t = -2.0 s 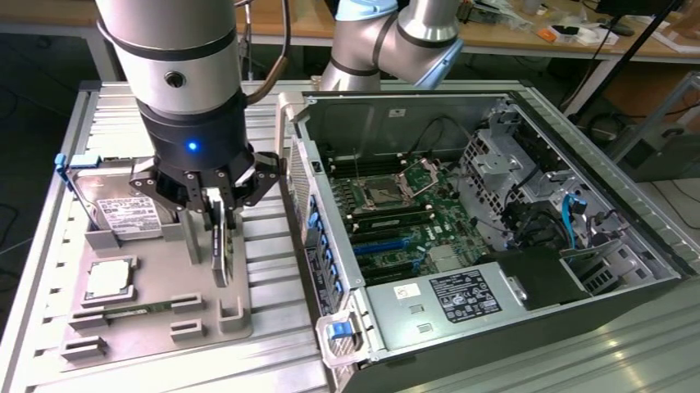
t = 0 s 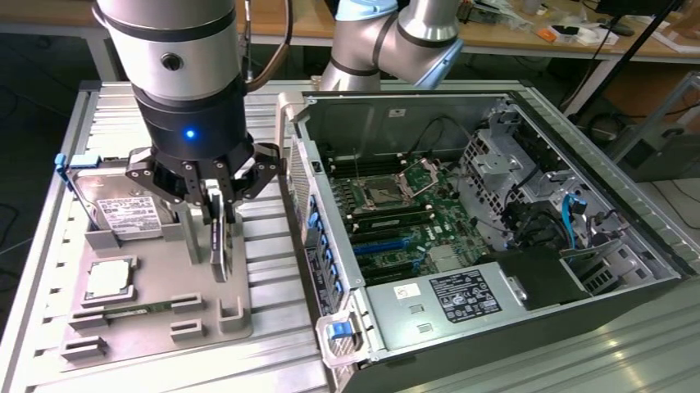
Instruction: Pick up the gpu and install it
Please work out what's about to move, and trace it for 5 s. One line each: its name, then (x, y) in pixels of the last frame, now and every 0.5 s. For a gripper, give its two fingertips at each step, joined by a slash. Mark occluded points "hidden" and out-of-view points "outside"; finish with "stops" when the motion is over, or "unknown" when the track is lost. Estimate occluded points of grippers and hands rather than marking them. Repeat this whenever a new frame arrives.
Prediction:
graphics card: (220, 234) (220, 232) (220, 230) (219, 229) (219, 228) (219, 227) (219, 226) (218, 224) (218, 222) stops
gripper: (229, 216)/(212, 217) (228, 214)/(212, 216) (228, 213)/(212, 214) (228, 212)/(211, 213) (228, 210)/(211, 211) (228, 209)/(211, 210) (228, 207)/(211, 209) (228, 206)/(210, 207) (227, 204)/(210, 205) stops

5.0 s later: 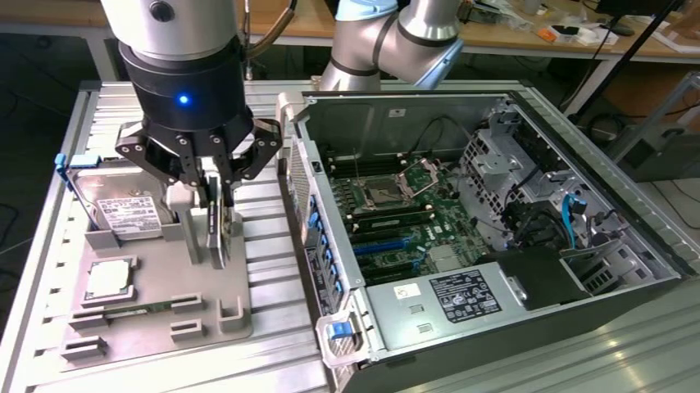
graphics card: (218, 218) (218, 216) (217, 214) (217, 213) (217, 210) (217, 208) (216, 207) stops
gripper: (227, 199)/(209, 201) (226, 197)/(209, 198) (226, 195)/(208, 196) (226, 193)/(208, 194) (226, 191)/(208, 192) (225, 189)/(207, 190) stops

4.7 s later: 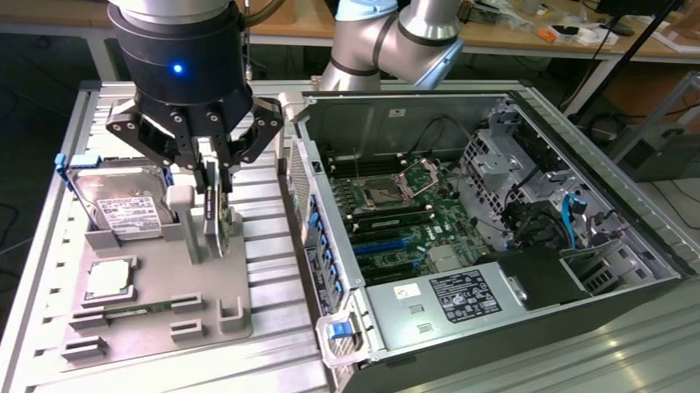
graphics card: (215, 204) (215, 201) (215, 198) (215, 195) (214, 192) (213, 188) (213, 185) (213, 183) (212, 181) (216, 181) (220, 181)
gripper: (225, 185)/(206, 186) (225, 183)/(206, 185) (224, 180)/(206, 182) (224, 177)/(205, 178) (223, 173)/(204, 174) (223, 170)/(204, 171) (223, 166)/(203, 167) (222, 164)/(203, 165) (222, 163)/(202, 164) (225, 163)/(205, 164) (230, 163)/(210, 163)

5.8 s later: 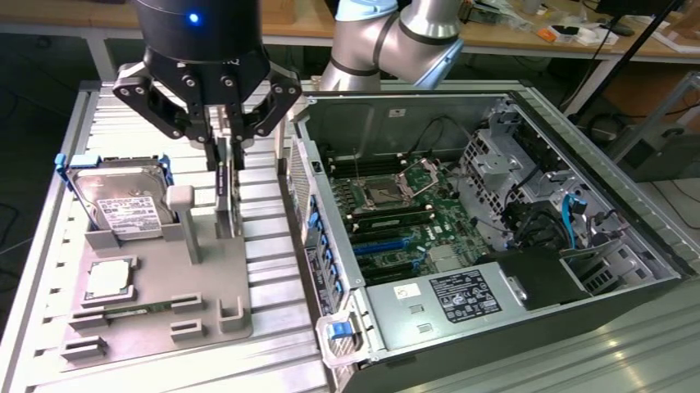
graphics card: (226, 180) (239, 179) (251, 178) (264, 177) (277, 176) (287, 176) (292, 175) (297, 175) (303, 175) (308, 174) (313, 173)
gripper: (237, 162)/(217, 163) (245, 161)/(226, 162) (258, 160)/(239, 161) (279, 159)/(261, 160) (287, 158)/(269, 159) (294, 158)/(277, 158) (299, 157)/(282, 158) (304, 157)/(286, 158) (308, 157)/(291, 157) (313, 156)/(295, 157) (317, 156)/(300, 157)

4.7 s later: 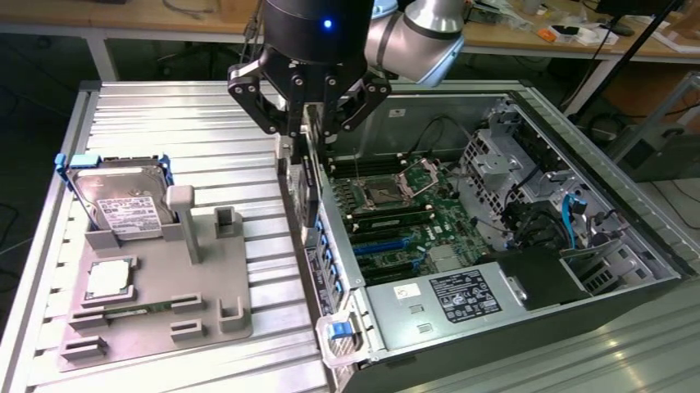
graphics card: (310, 174) (315, 173) (320, 172) (325, 172) (330, 172) (335, 172) (340, 171) (345, 170) (349, 170) (353, 170) (358, 169)
gripper: (314, 156)/(297, 157) (319, 156)/(302, 157) (324, 155)/(307, 156) (329, 155)/(312, 156) (333, 155)/(317, 155) (338, 154)/(321, 155) (342, 154)/(326, 155) (347, 154)/(331, 154) (351, 153)/(335, 154) (355, 153)/(339, 154) (361, 153)/(345, 153)

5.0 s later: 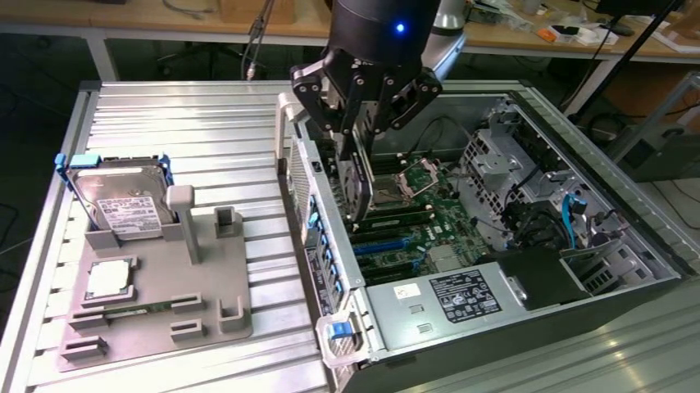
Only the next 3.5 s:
graphics card: (358, 169) (363, 169) (369, 169) (375, 168) (380, 168) (384, 167) (389, 167) (393, 167)
gripper: (361, 153)/(345, 153) (366, 152)/(350, 153) (371, 152)/(355, 153) (377, 151)/(361, 152) (381, 151)/(366, 152) (386, 151)/(370, 151) (390, 150)/(375, 151) (395, 150)/(380, 151)

